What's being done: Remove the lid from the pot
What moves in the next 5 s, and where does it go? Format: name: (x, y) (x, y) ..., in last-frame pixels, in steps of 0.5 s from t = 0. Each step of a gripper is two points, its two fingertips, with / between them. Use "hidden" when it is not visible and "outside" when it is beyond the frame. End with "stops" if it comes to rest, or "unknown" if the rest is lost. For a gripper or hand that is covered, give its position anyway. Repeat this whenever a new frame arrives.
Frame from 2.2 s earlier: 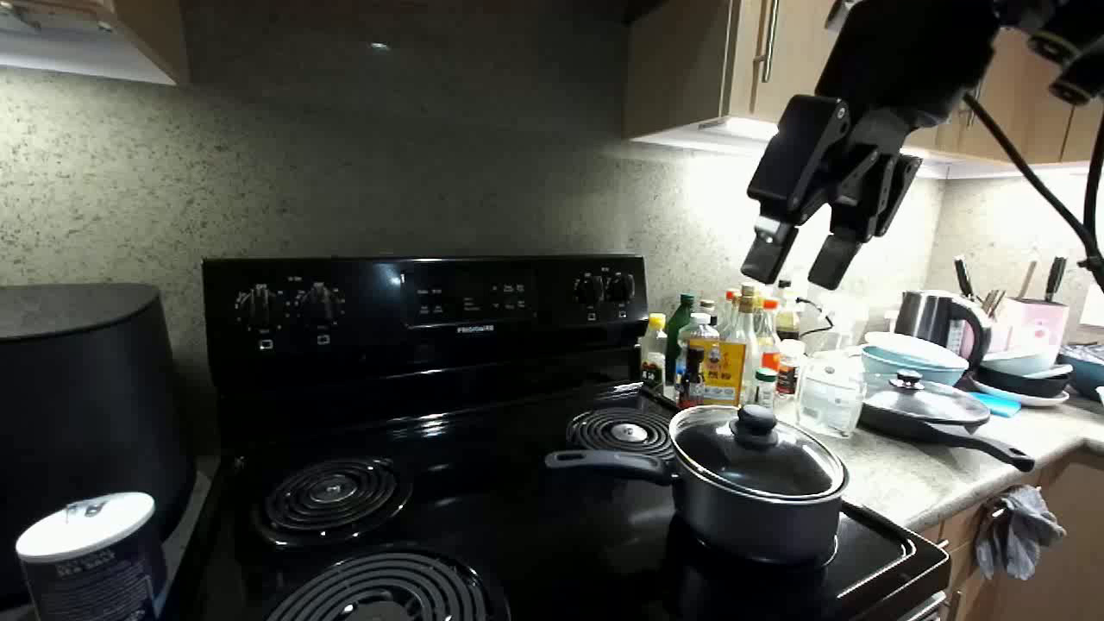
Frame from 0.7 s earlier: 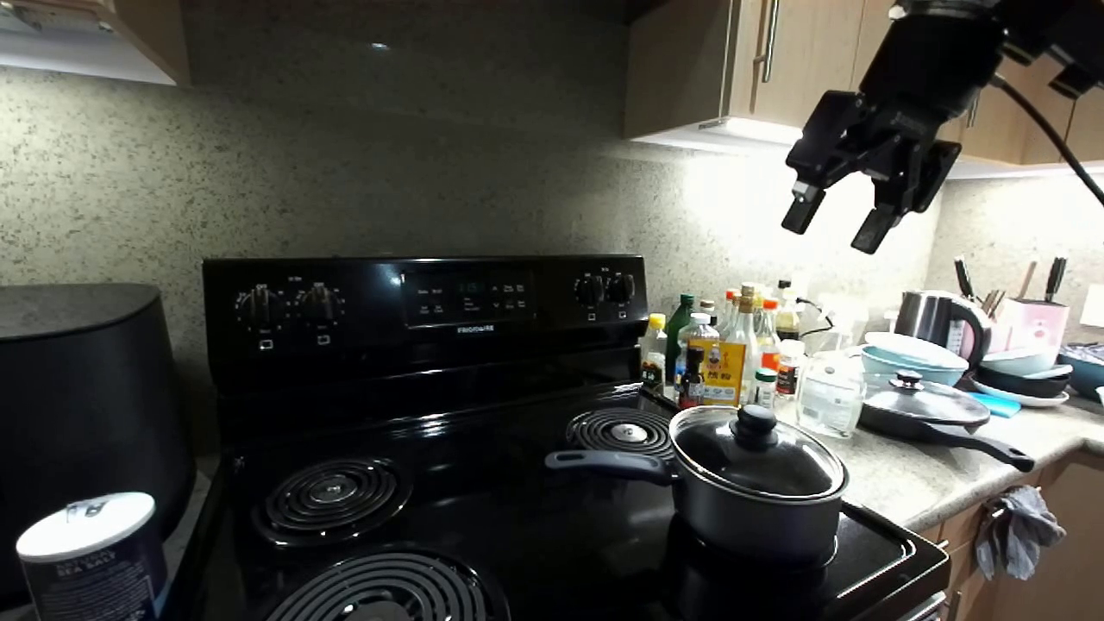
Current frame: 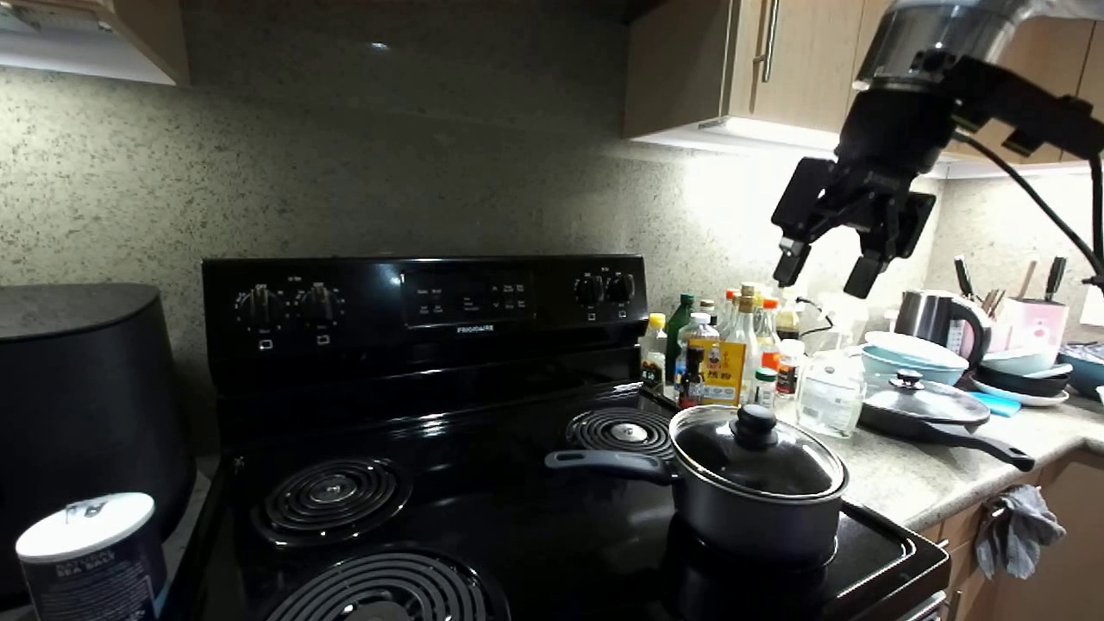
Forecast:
gripper: (852, 298)/(785, 286) (846, 344)/(779, 337) (846, 352)/(779, 346) (834, 373)/(768, 367) (826, 383)/(760, 377) (816, 390)/(752, 386) (820, 408)/(754, 408) (813, 415)/(747, 414) (810, 421)/(746, 427) (809, 427)/(746, 435) (797, 420)/(735, 426)

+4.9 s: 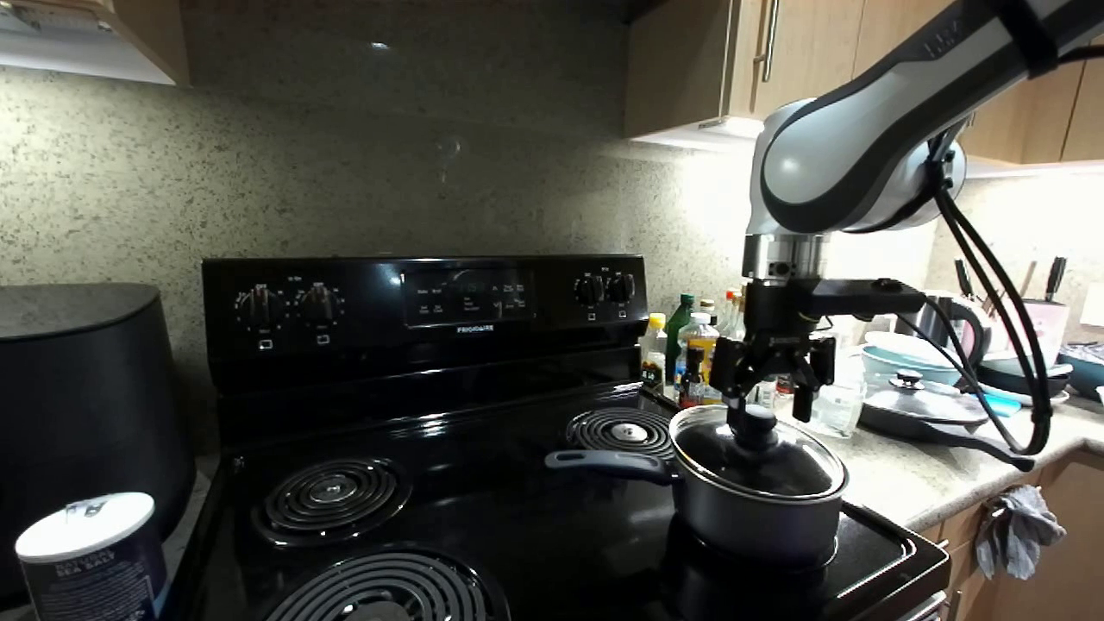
glass pot lid with black knob: (757, 450) (757, 450) (757, 450) (760, 452) (764, 454) (764, 452) (769, 416) (788, 390) (811, 369) (844, 373) (847, 376)
gripper: (798, 421)/(736, 428) (796, 419)/(734, 426) (797, 420)/(735, 426) (797, 419)/(735, 425) (781, 428)/(746, 432) (779, 429)/(748, 432) (782, 382)/(749, 381) (789, 383)/(755, 382) (832, 352)/(797, 346) (866, 357)/(829, 348) (869, 361)/(831, 352)

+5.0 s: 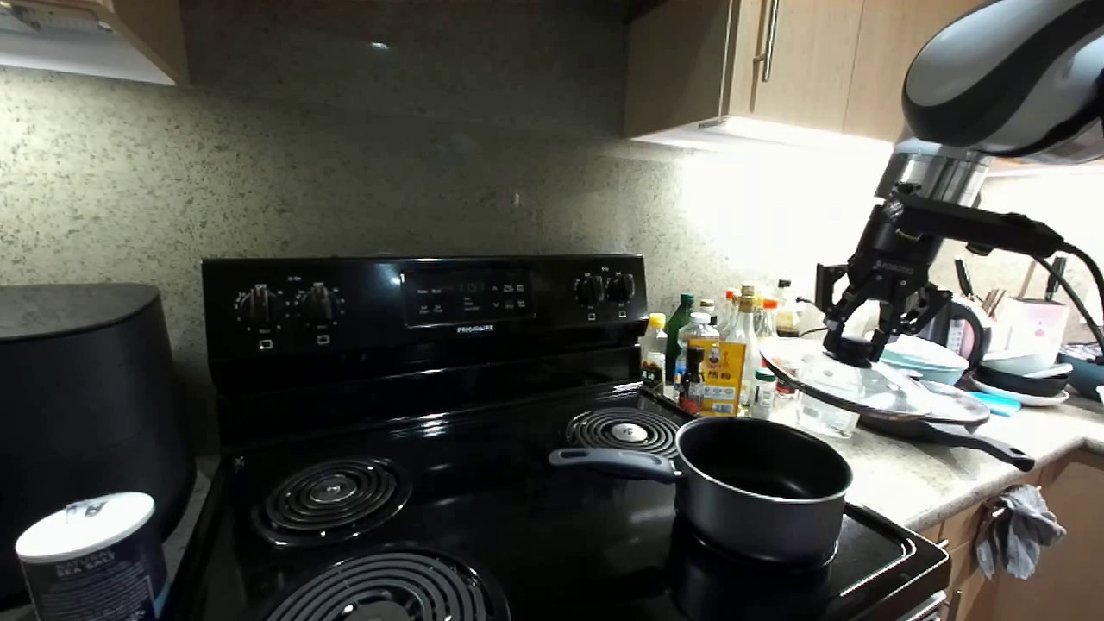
glass pot lid with black knob: (847, 376) (864, 385) (877, 396) (880, 412) (877, 426) (867, 436) (857, 447) (856, 453) (851, 455) (844, 454) (840, 457)
gripper: (869, 361)/(831, 352) (898, 377)/(860, 366) (894, 381)/(856, 370) (899, 404)/(861, 394) (898, 414)/(861, 404) (893, 423)/(856, 413) (871, 435)/(838, 426) (871, 443)/(838, 434) (869, 449)/(838, 440) (859, 444)/(829, 434) (861, 449)/(830, 440)

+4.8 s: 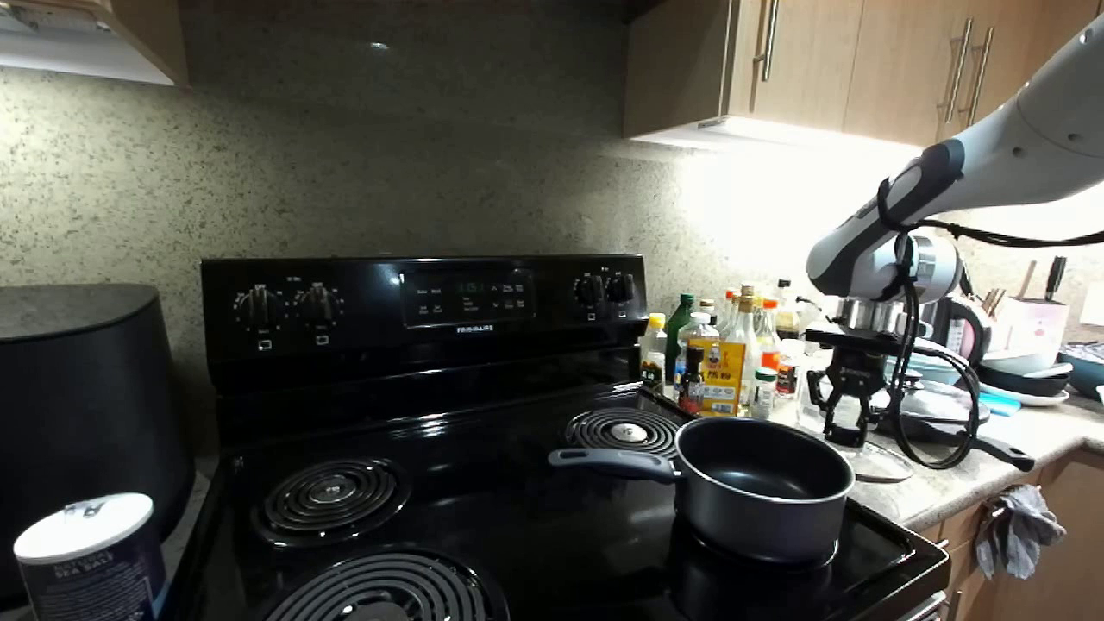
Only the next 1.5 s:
gripper: (860, 444)/(830, 436) (857, 453)/(827, 444) (847, 448)/(819, 439) (856, 441)/(810, 427)

